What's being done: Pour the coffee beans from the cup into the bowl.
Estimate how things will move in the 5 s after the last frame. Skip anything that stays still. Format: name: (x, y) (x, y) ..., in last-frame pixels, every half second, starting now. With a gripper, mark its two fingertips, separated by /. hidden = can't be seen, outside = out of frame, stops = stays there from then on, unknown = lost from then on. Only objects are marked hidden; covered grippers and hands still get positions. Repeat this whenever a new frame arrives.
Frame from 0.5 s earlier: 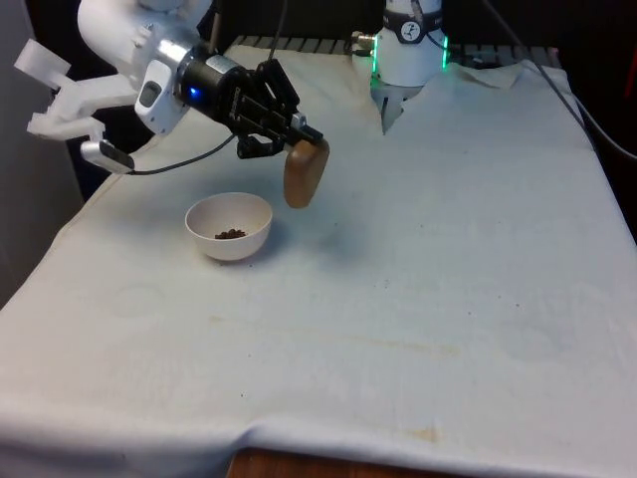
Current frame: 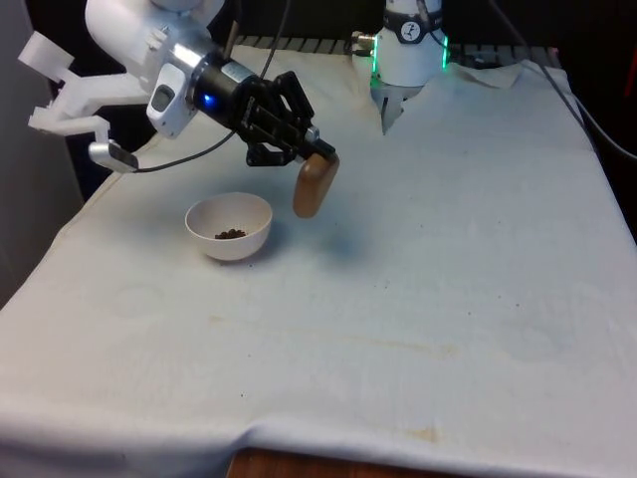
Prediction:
brown wooden cup: (315, 184) (323, 188) (331, 191) (338, 197) (346, 206) (351, 215) (356, 223) (360, 228) (363, 231) (365, 235) (367, 241)
black robot gripper: (325, 159)/(333, 151) (335, 164)/(344, 156) (345, 168)/(354, 161) (355, 175)/(364, 169) (364, 188)/(373, 182) (371, 200)/(381, 194) (378, 210)/(388, 205) (383, 218)/(394, 214) (387, 224)/(398, 221) (389, 231)/(402, 229) (391, 237)/(405, 237)

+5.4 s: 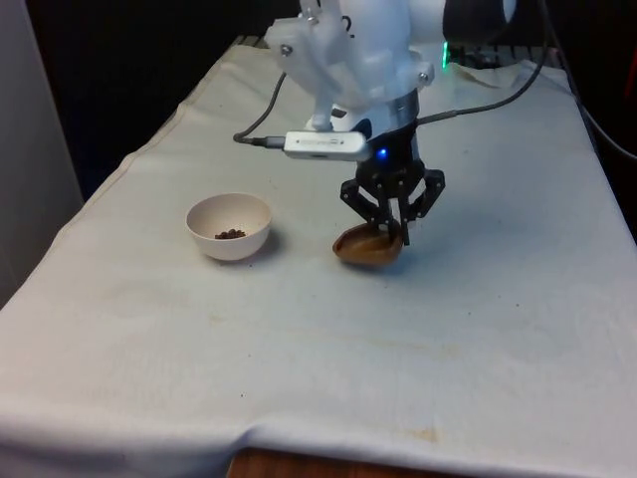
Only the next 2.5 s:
brown wooden cup: (368, 245) (378, 253) (385, 260) (385, 265) stops
black robot gripper: (392, 243)/(407, 244) (403, 252)/(417, 255) (409, 260)/(426, 264) (400, 262)/(434, 265) (390, 260)/(443, 263) (380, 254)/(453, 257)

